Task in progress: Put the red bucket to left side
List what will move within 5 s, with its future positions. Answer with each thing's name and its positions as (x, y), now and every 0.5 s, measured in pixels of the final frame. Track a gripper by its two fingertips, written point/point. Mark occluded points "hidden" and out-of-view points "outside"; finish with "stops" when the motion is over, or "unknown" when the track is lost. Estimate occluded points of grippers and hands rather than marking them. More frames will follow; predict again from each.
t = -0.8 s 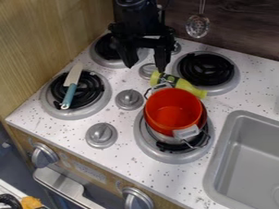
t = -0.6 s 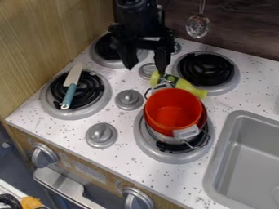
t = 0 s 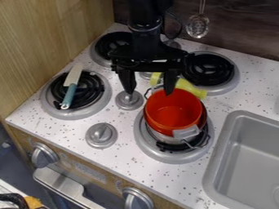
red bucket: (174, 112) (174, 112) (174, 112) (174, 112) (174, 112) (172, 111) (168, 107) (160, 96) (153, 68) (140, 49) (129, 46)
silver metal pot: (175, 119) (175, 119) (175, 119) (175, 119) (175, 119) (175, 119) (171, 115) (163, 105) (155, 77) (143, 58) (131, 55)
black robot gripper: (130, 94)/(168, 96) (130, 112)/(166, 104) (133, 131)/(163, 117) (141, 144)/(165, 124) (148, 152)/(167, 127) (152, 145)/(162, 131) (150, 137)/(158, 126) (142, 127)/(150, 116) (134, 98)/(142, 87) (124, 78)/(131, 67) (115, 74)/(121, 63)

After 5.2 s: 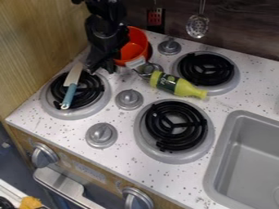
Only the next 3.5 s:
red bucket: (124, 46) (120, 50) (121, 54) (122, 58) stops
silver metal pot: (127, 54) (122, 57) (122, 61) (123, 63) stops
black robot gripper: (111, 73)/(118, 62) (107, 77)/(113, 66) (107, 80)/(114, 69) (103, 77)/(120, 65) (101, 69)/(126, 59) (108, 71)/(139, 63) (121, 80)/(156, 72) (119, 77)/(157, 76)

